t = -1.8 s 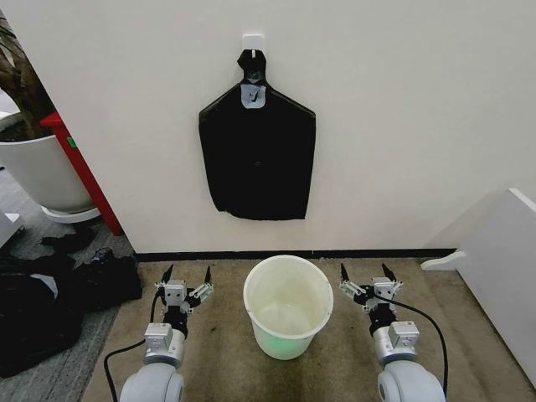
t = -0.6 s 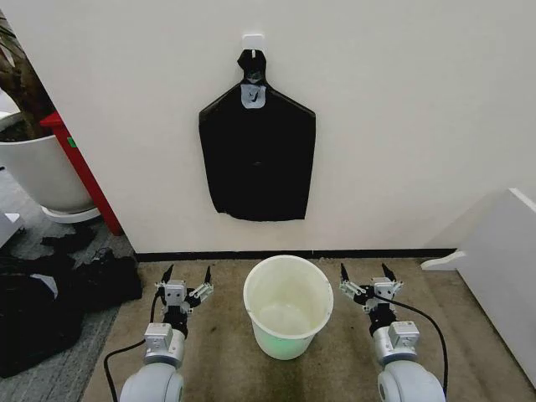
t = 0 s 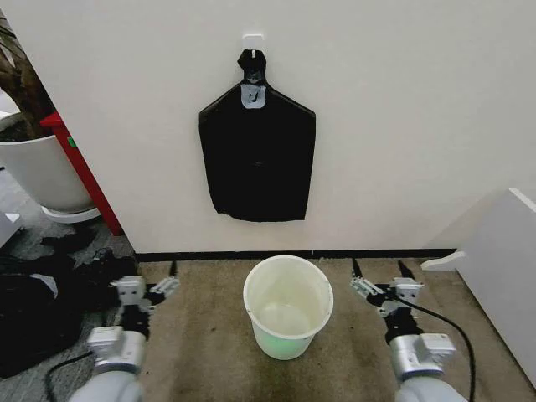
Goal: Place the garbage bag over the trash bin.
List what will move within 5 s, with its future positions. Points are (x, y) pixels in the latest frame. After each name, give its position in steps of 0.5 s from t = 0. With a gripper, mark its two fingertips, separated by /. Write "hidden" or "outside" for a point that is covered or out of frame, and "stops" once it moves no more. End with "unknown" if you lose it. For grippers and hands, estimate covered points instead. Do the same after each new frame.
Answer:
robot's left gripper: (131, 262)/(171, 260) (80, 244)/(130, 240) (100, 252)/(147, 252) (104, 253)/(150, 254) (98, 255)/(146, 256) (98, 253)/(146, 256) (96, 248)/(145, 252) (93, 251)/(143, 255) (104, 268)/(149, 271) (93, 247)/(142, 250) (92, 255)/(141, 258)
robot's right gripper: (396, 259)/(357, 258) (421, 259)/(377, 254) (415, 259)/(373, 255) (415, 258)/(372, 254) (413, 259)/(371, 255) (412, 259)/(370, 255) (411, 259)/(369, 255) (411, 259)/(370, 255) (412, 259)/(370, 255) (404, 259)/(366, 253) (337, 200)/(331, 180)

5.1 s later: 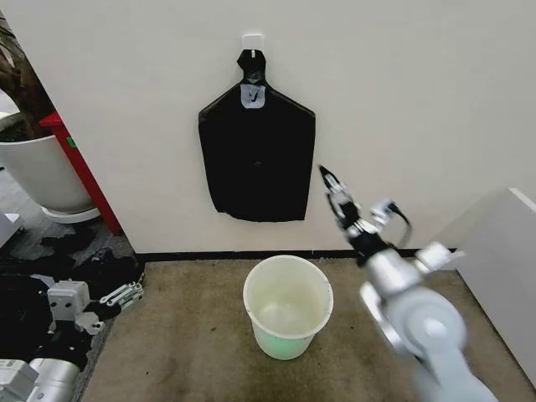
robot's left gripper: (91, 259)/(140, 261) (86, 269)/(136, 270) (83, 277)/(133, 277) (84, 279)/(134, 278) (84, 277)/(134, 277) (83, 277)/(133, 277) (85, 274)/(135, 275) (87, 271)/(137, 271) stops
robot's right gripper: (320, 188)/(315, 165) (270, 134)/(266, 102) (265, 126)/(257, 95) (266, 114)/(257, 86) (260, 97)/(252, 73) (257, 90)/(255, 80) (257, 94)/(257, 94) (241, 131)/(241, 131) (248, 176)/(248, 176) (255, 212)/(255, 212) (256, 235)/(256, 234)

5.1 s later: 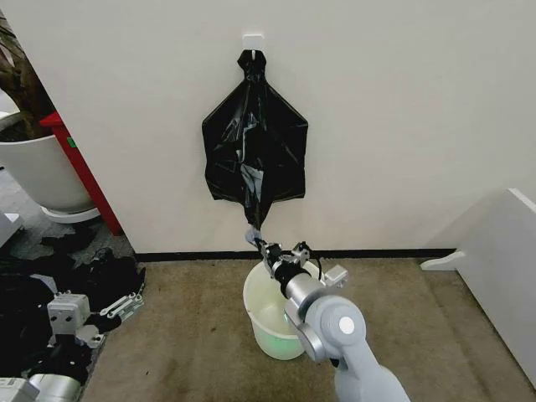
robot's left gripper: (90, 268)/(139, 270) (89, 268)/(139, 269) (90, 268)/(139, 270) (92, 267)/(142, 269) (93, 266)/(142, 268) (123, 225)/(168, 235) (154, 170)/(193, 189) (182, 160)/(215, 183) (214, 161)/(242, 187) (219, 140)/(247, 166) (232, 139)/(245, 152)
robot's right gripper: (256, 238)/(256, 238) (258, 231)/(258, 231) (261, 224)/(261, 224) (260, 252)/(260, 252) (262, 238)/(262, 238) (253, 224)/(253, 224) (243, 235)/(243, 235) (240, 236)/(240, 236) (241, 240)/(241, 240) (250, 236)/(250, 236) (260, 232)/(259, 232)

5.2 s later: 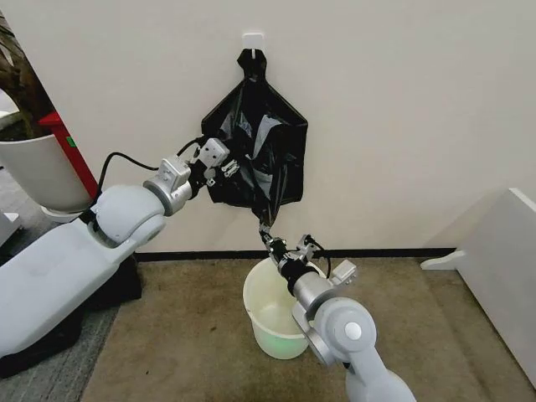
robot's left gripper: (236, 144)/(244, 151) (231, 146)/(251, 166) (241, 146)/(266, 174) (245, 154)/(271, 182) (225, 156)/(252, 180) (213, 159)/(241, 184) (234, 152)/(261, 180) (242, 153)/(264, 181) (252, 157)/(266, 176) (255, 159)/(257, 162) (242, 146)/(242, 147)
robot's right gripper: (261, 231)/(261, 231) (264, 231)/(264, 231) (268, 230)/(268, 230) (274, 229)/(274, 229) (279, 227)/(279, 227) (279, 226)/(279, 226) (279, 227)/(279, 226) (284, 227)/(283, 227) (286, 227)/(286, 227) (291, 225)/(291, 225) (289, 224)/(287, 219)

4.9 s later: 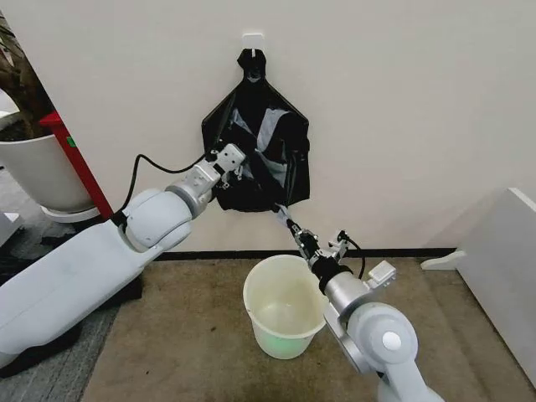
robot's left gripper: (245, 151)/(245, 151) (243, 134)/(243, 134) (236, 125)/(236, 125) (214, 123)/(214, 123) (201, 119)/(201, 119) (203, 118)/(203, 118) (207, 119)/(207, 119) (208, 126)/(208, 126) (207, 147)/(208, 147) (207, 141)/(207, 141) (204, 136)/(204, 136)
robot's right gripper: (290, 224)/(289, 222) (320, 214)/(307, 204) (330, 187)/(297, 186) (301, 175)/(268, 174) (279, 160)/(245, 157) (268, 152)/(229, 158) (268, 149)/(237, 155) (269, 150)/(253, 153) (269, 155)/(269, 155) (266, 180)/(255, 182) (286, 178)/(255, 186)

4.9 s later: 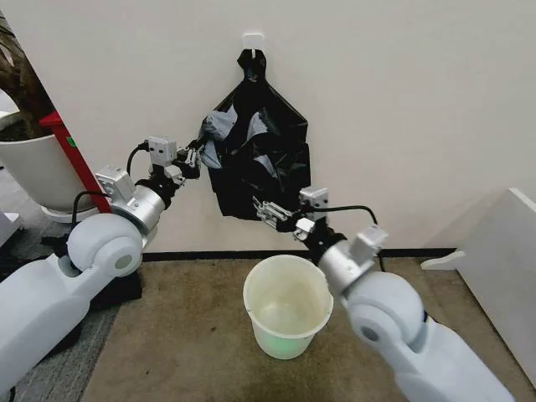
black garbage bag: (255, 159) (251, 152) (251, 151) (250, 150) (249, 149) (250, 152) (261, 164) (279, 184) (302, 192) (314, 190) (305, 213)
robot's left gripper: (204, 137)/(204, 137) (200, 134)/(200, 134) (200, 132)/(200, 132) (201, 131)/(201, 131) (197, 128)/(197, 128) (189, 126)/(189, 126) (203, 183)/(203, 183) (226, 170)/(226, 170) (238, 180)/(239, 180) (261, 165)/(261, 166) (260, 187)/(260, 187)
robot's right gripper: (280, 178)/(253, 186) (287, 150)/(252, 143) (269, 148)/(232, 141) (267, 142)/(232, 138) (275, 144)/(260, 142) (286, 140)/(286, 140) (288, 187)/(288, 187) (319, 171)/(319, 171) (373, 174)/(372, 174) (372, 140)/(372, 140) (338, 193)/(338, 193)

